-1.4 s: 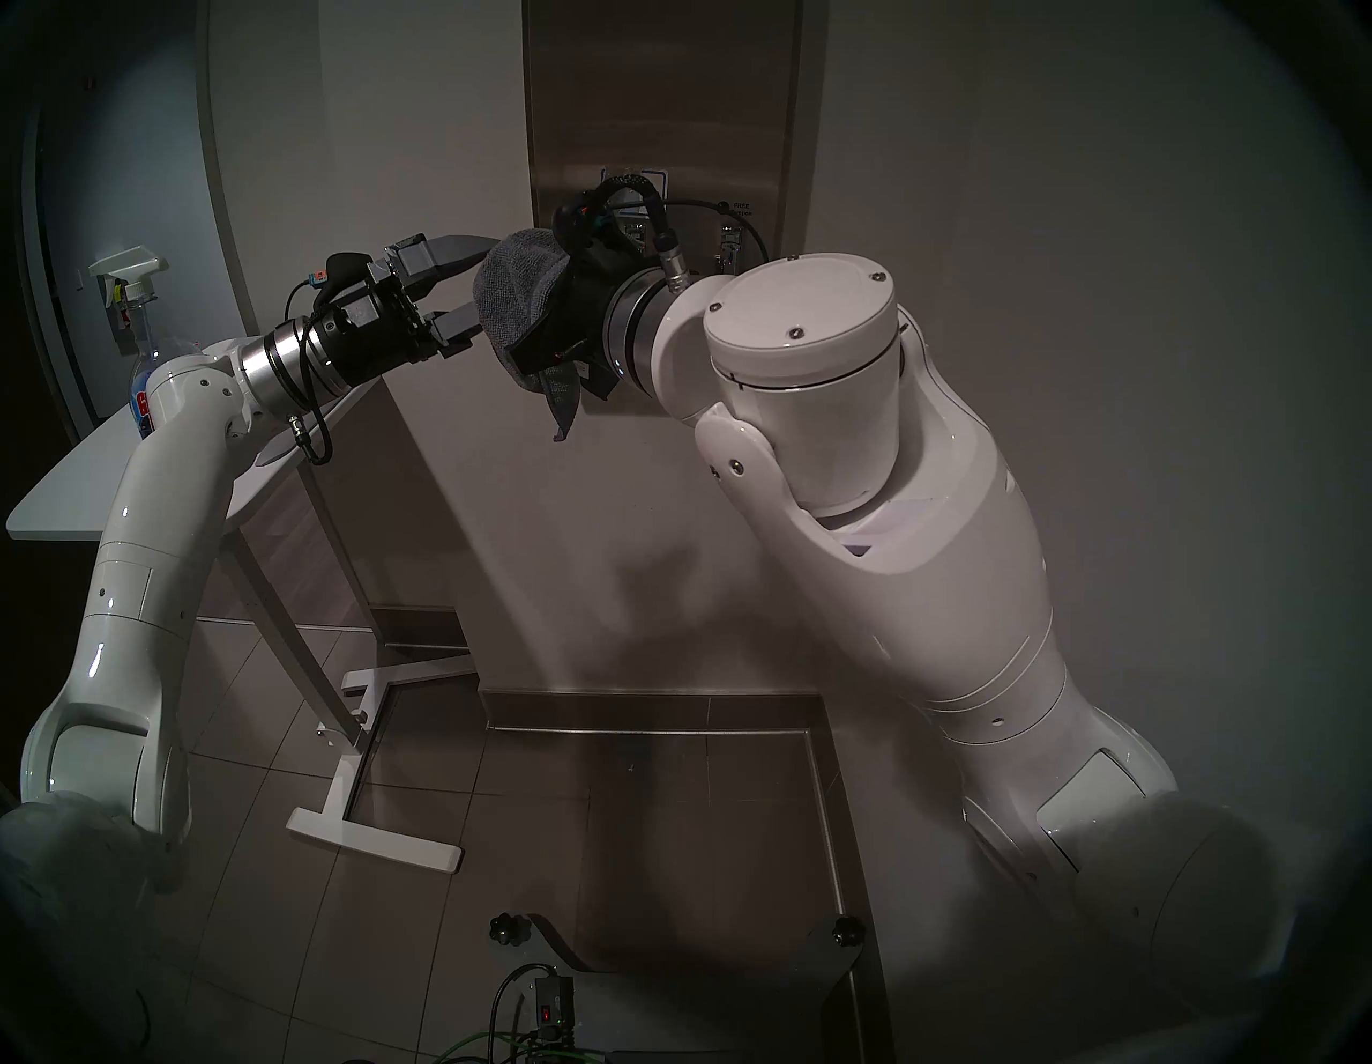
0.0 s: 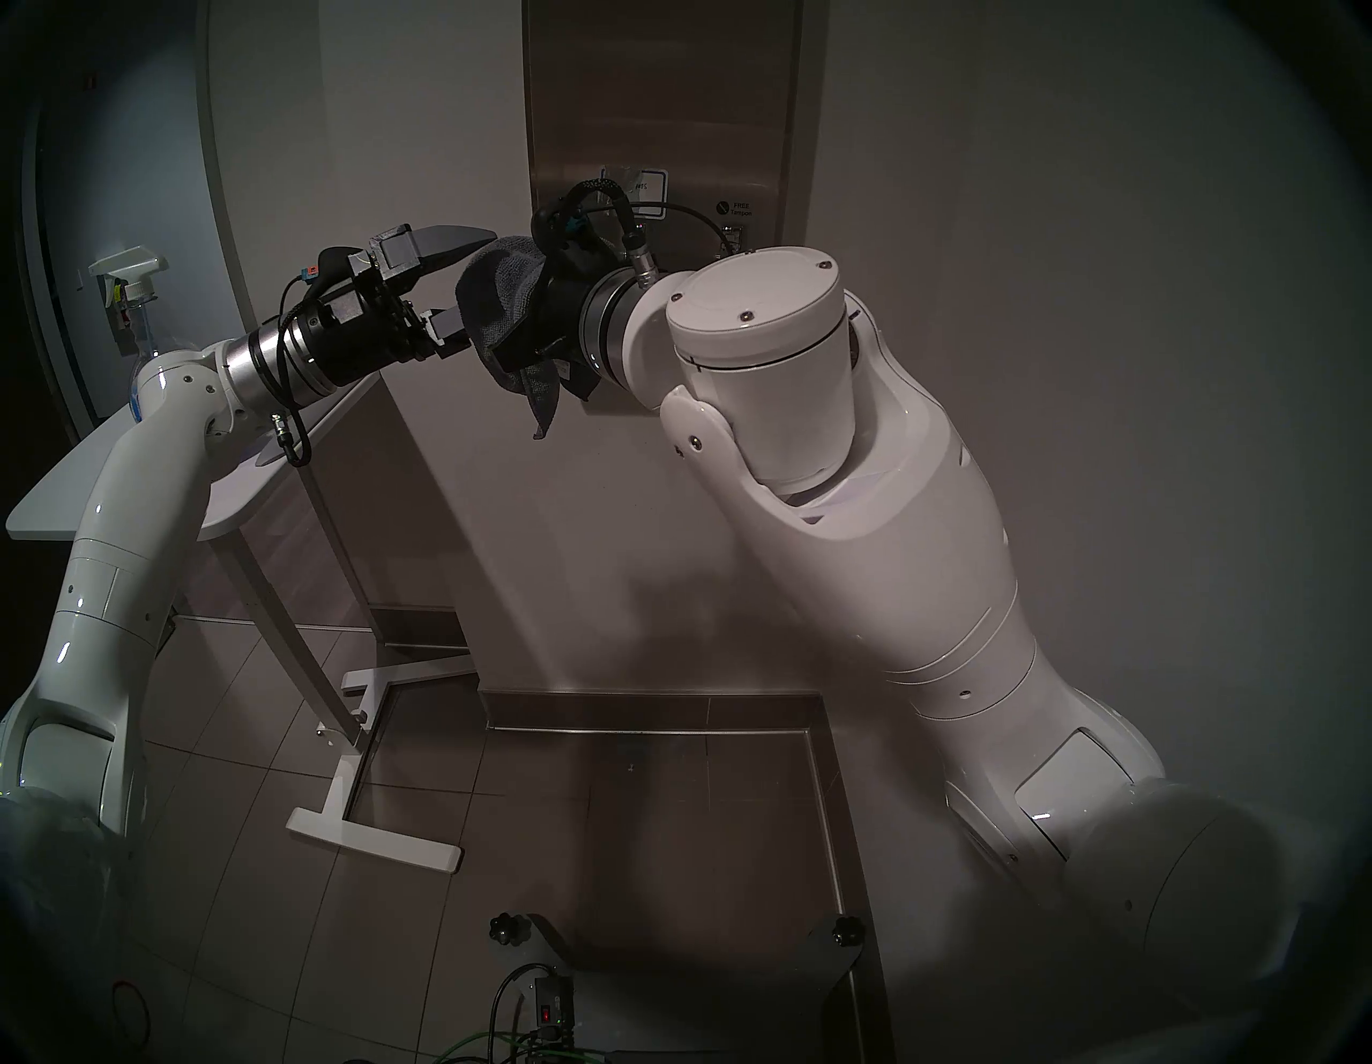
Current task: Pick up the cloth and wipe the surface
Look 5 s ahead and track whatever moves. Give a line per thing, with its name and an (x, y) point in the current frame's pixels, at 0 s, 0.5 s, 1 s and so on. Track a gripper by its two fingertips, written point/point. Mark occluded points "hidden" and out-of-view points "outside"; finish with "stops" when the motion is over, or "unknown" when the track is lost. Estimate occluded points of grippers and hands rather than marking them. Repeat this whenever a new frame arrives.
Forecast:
gray cloth: (510, 322) (520, 320) (529, 330) (517, 330) (499, 317) (452, 291) (396, 294) (342, 324) (281, 354) (279, 367) hidden
robot's left gripper: (470, 302)/(446, 253) (495, 308)/(482, 263) (502, 296)/(502, 293) (497, 301)/(498, 299) (474, 289)/(475, 287) (405, 252)/(407, 250) (365, 253)/(368, 250) (309, 292)/(312, 290) (241, 310)/(244, 307) (247, 333)/(250, 330) (253, 329)/(301, 293)

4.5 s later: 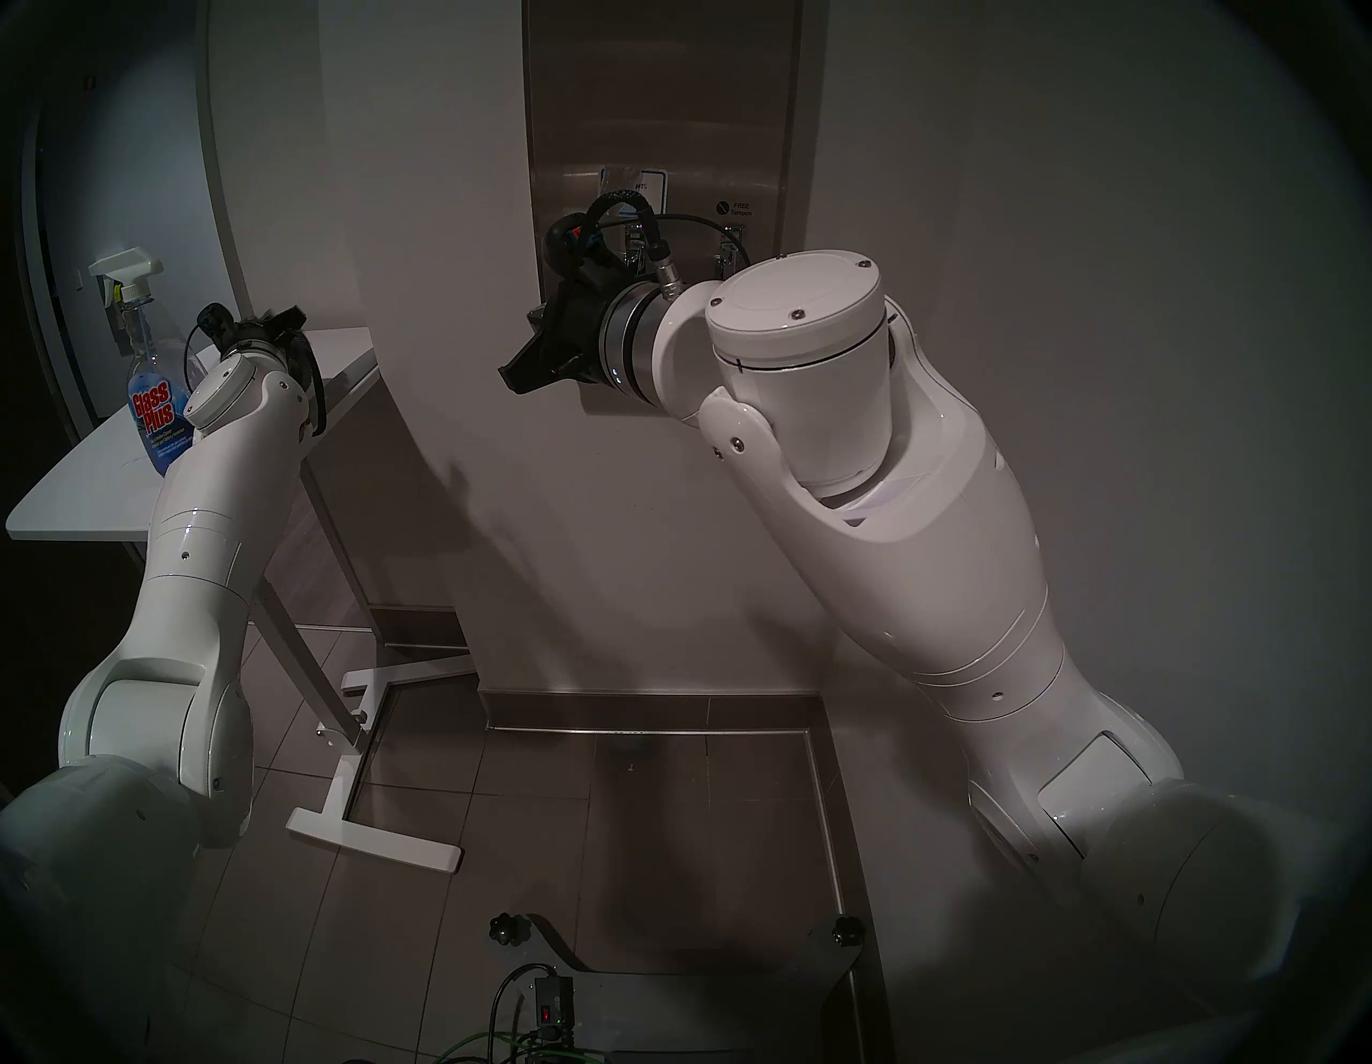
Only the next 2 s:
robot's left gripper: (247, 333)/(250, 330) (253, 329)/(301, 293) (311, 255)/(361, 221) (389, 217)/(434, 182) (413, 244)/(456, 211)
robot's right gripper: (554, 316)/(552, 317) (554, 316)/(552, 317) (555, 316)/(552, 318) (641, 272)/(563, 312) (744, 244)/(658, 269)

